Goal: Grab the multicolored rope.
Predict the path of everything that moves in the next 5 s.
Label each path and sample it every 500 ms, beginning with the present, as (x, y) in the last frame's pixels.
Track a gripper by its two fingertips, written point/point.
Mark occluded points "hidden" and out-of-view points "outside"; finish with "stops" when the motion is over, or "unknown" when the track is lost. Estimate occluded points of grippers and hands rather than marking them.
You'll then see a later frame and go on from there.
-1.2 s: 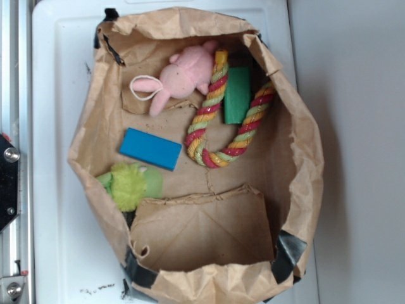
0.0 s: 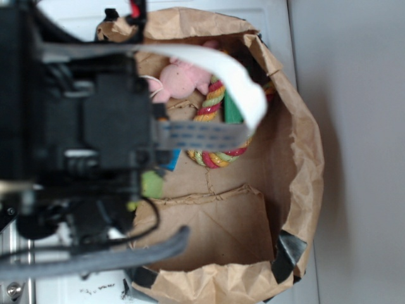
multicolored twisted rope: (225, 119) (225, 119) (225, 119) (225, 119) (225, 119) (225, 119) (226, 119) (226, 116) (223, 108) (202, 100) (182, 92)
robot's right gripper: (141, 119)/(145, 211) (200, 132)/(201, 210) (229, 129)/(228, 198) (245, 126)/(241, 187) (246, 125)/(243, 182) (246, 129)/(245, 183) (253, 129)/(254, 181) (255, 136)/(256, 172) (251, 135)/(252, 158) (229, 141)/(231, 171) (224, 134)/(227, 171)

